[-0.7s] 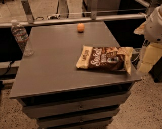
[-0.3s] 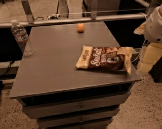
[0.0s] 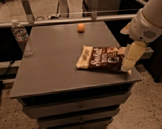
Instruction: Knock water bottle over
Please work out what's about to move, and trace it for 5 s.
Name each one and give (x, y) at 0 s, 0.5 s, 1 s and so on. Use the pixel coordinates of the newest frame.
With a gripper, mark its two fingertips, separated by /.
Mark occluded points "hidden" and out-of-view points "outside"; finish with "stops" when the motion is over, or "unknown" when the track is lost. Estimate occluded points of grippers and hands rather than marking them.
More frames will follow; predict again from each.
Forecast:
clear plastic water bottle: (23, 39) (23, 39) (23, 39) (23, 39) (23, 39) (23, 39) (23, 39) (22, 38) (22, 38) (23, 38) (27, 37)
robot gripper with yellow fingers: (124, 70)/(121, 32) (96, 63)/(96, 29) (85, 60)/(86, 28) (78, 57)/(80, 26) (60, 51)/(65, 22) (44, 46)/(52, 20) (32, 44)/(41, 21) (22, 43)/(32, 24) (16, 42)/(24, 28) (13, 40)/(18, 32) (19, 38)/(22, 33)

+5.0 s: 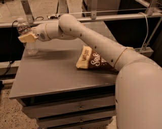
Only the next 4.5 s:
clear plastic water bottle: (27, 37) (41, 32) (50, 31) (57, 32) (58, 35) (54, 39) (48, 43) (48, 44) (48, 45) (47, 46)
robot gripper with yellow fingers: (19, 38)/(22, 33) (34, 34)/(37, 29) (44, 34)/(47, 28) (52, 37)/(54, 30) (54, 41)/(55, 33) (51, 45)/(52, 37) (45, 49)/(46, 40) (46, 52)/(46, 37) (47, 55)/(47, 34) (48, 57)/(47, 32)

